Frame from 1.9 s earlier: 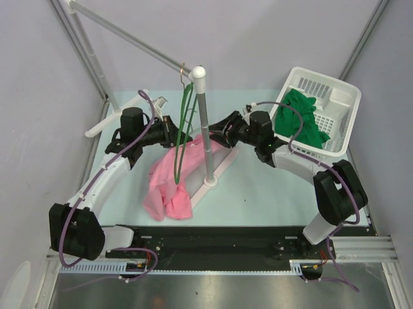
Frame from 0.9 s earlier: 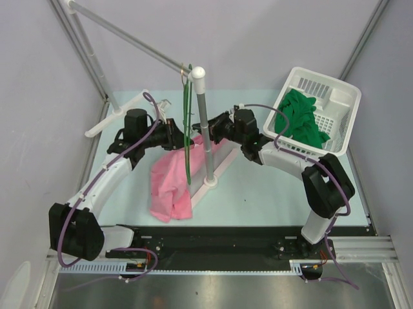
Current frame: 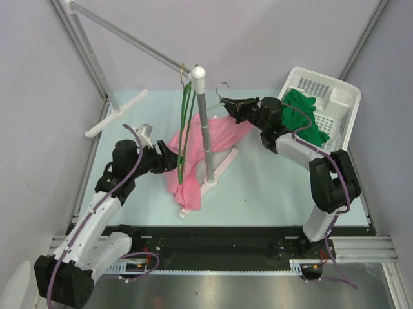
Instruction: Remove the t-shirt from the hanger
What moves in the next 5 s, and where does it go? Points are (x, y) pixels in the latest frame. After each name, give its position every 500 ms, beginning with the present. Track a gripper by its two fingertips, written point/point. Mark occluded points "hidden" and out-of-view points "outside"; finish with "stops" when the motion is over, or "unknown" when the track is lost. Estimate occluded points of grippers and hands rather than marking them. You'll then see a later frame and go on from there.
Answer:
pink t-shirt: (201, 151) (200, 151) (199, 152) (195, 153) (198, 153) (199, 152) (202, 151) (210, 150) (213, 156) stops
pale green hanger: (216, 120) (216, 120) (217, 118) (220, 115) (224, 115) (228, 114) (232, 112) (234, 111) (215, 122) (196, 142) (180, 150)
robot's left gripper: (173, 160)/(184, 158) (166, 152)/(179, 150) (170, 157)/(170, 157) (133, 171)/(133, 171) (136, 174)/(136, 174) (135, 178)/(135, 178) (135, 179)/(135, 179) (142, 171)/(151, 162) (141, 149)/(154, 139) (175, 143)/(186, 141) (181, 154)/(184, 153)
robot's right gripper: (222, 100)/(222, 100) (222, 99)/(222, 99) (221, 98)/(221, 98) (231, 93)/(231, 93) (237, 95)/(237, 95) (238, 98)/(238, 98) (238, 93)/(238, 93) (251, 87)/(251, 87) (212, 103)/(212, 103) (191, 123)/(191, 123) (182, 128)/(182, 129)

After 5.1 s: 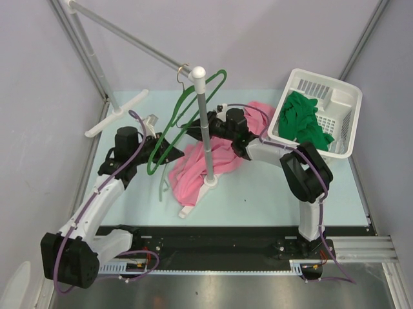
pink t-shirt: (215, 153) (215, 153) (215, 153) (215, 153) (215, 153) (215, 153) (215, 153) (226, 137) (288, 92) (374, 81) (326, 90)
pale green hanger: (179, 151) (151, 142) (147, 114) (170, 99) (182, 105) (179, 112) (178, 114) (178, 114) (178, 116) (175, 116) (178, 113)
dark green hanger: (185, 118) (185, 118) (185, 118) (186, 119) (189, 124) (191, 126) (189, 121) (191, 124) stops
robot's left gripper: (182, 154)/(183, 154) (144, 155)/(145, 154) (144, 110)/(145, 110) (173, 107)/(174, 107) (180, 110)/(181, 110) (130, 110)/(149, 110) (120, 153)/(139, 147) (122, 158)/(140, 153) (122, 157)/(140, 151) (124, 156)/(142, 152) (125, 157)/(143, 152)
robot's right gripper: (182, 127)/(182, 130) (200, 120)/(202, 132) (228, 114)/(230, 126) (242, 113)/(244, 124) (244, 118)/(249, 128) (232, 116)/(250, 120) (228, 146)/(247, 143) (236, 132)/(236, 132) (315, 40)/(315, 40) outside (366, 46)/(366, 46)

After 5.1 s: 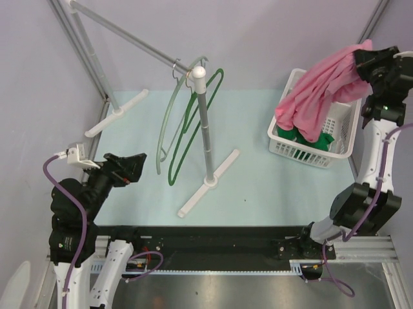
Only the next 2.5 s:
pink t-shirt: (321, 91) (313, 108) (310, 121) (313, 122) stops
robot's left gripper: (126, 157)/(144, 152) (128, 159)/(146, 154) (135, 167)/(151, 158) (144, 169)/(158, 159) (162, 175)/(176, 168) (180, 191)/(189, 189)
robot's right gripper: (358, 51)/(358, 51) (343, 92)/(343, 92) (332, 130)/(335, 133) (294, 90)/(314, 102) (235, 164)/(255, 165) (252, 185)/(266, 188)

